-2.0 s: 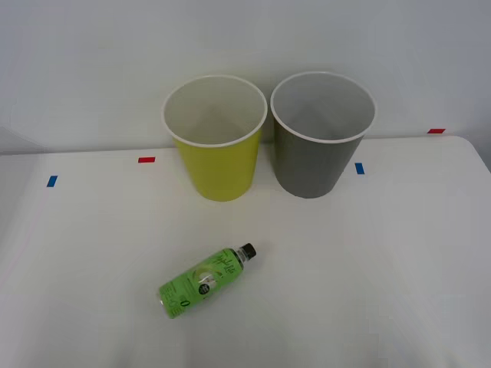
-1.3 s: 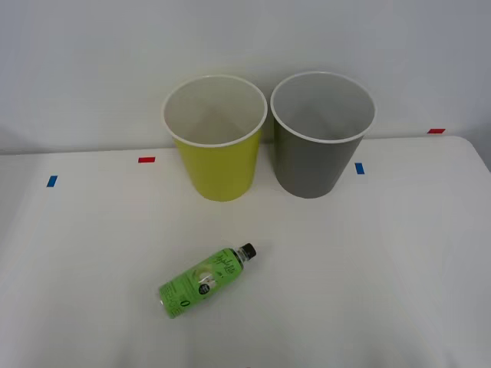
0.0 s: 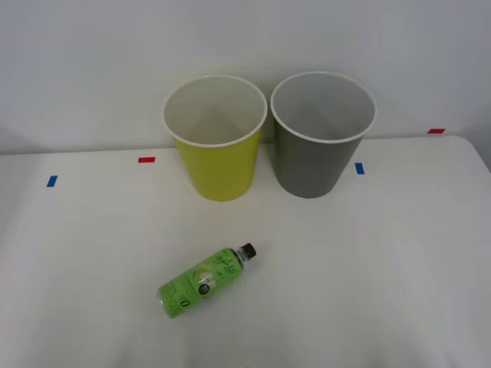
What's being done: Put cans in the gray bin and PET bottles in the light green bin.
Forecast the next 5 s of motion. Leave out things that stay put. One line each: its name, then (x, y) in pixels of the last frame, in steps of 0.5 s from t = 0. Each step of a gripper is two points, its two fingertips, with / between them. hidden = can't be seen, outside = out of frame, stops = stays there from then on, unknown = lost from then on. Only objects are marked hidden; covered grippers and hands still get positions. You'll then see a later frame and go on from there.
robot's left gripper: outside outside outside (99, 352)/(40, 339) (130, 318)/(79, 295) (140, 299)/(92, 273) (148, 275)/(102, 248) (166, 281)/(128, 244) (202, 294)/(168, 251) (218, 293)/(187, 249) (229, 293)/(199, 250)

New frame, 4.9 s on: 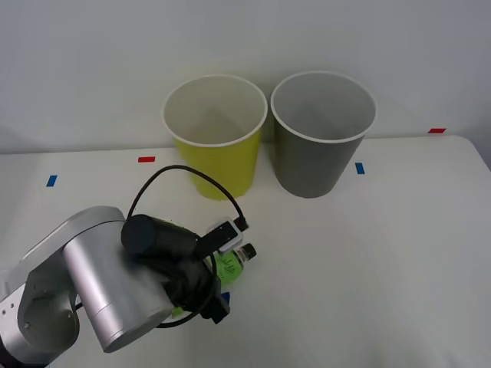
green-labeled PET bottle: (206, 281) (206, 281) (206, 281) (206, 281) (207, 283) (209, 276) (211, 259) (211, 240) (183, 203) (153, 176) (124, 106)
robot's left gripper: (224, 294)/(194, 250) (239, 293)/(208, 252) (239, 295)/(210, 255) (234, 298)/(206, 259) (228, 291)/(210, 264) (225, 279)/(221, 273) (231, 266)/(227, 260) (232, 235)/(227, 230) (205, 194)/(199, 189) (179, 170)/(172, 165) (146, 102)/(137, 97)

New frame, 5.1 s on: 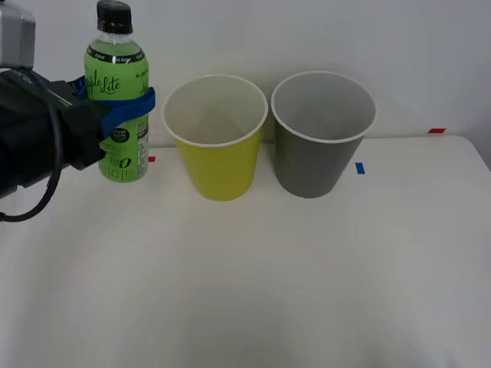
green-labeled PET bottle: (120, 96) (152, 52) (172, 36) (186, 33) (199, 30) (202, 28) (210, 100) (215, 145) (213, 148) stops
robot's left gripper: (144, 91)/(136, 86) (170, 35)/(161, 32) (206, 8)/(197, 6) (233, 5)/(224, 2) (222, 16)/(214, 13) (218, 15)/(205, 11) (237, 21)/(184, 5) (239, 20)/(186, 6) (197, 27)/(142, 11) (130, 58)/(69, 45) (91, 114)/(30, 108)

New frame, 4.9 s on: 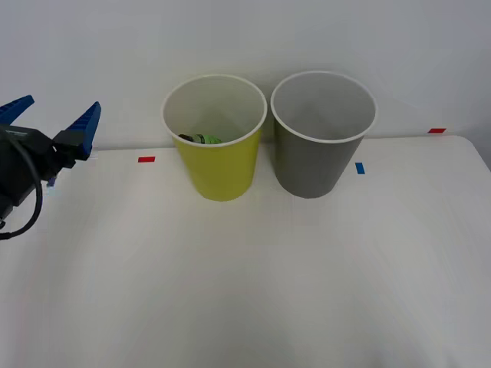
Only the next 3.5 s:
robot's left gripper: (95, 107)/(34, 100) (72, 146)/(7, 144) (73, 176)/(7, 173) (71, 208)/(6, 207) (76, 279)/(12, 278) (81, 328)/(13, 326) (85, 346)/(16, 344) (86, 346)/(16, 344)

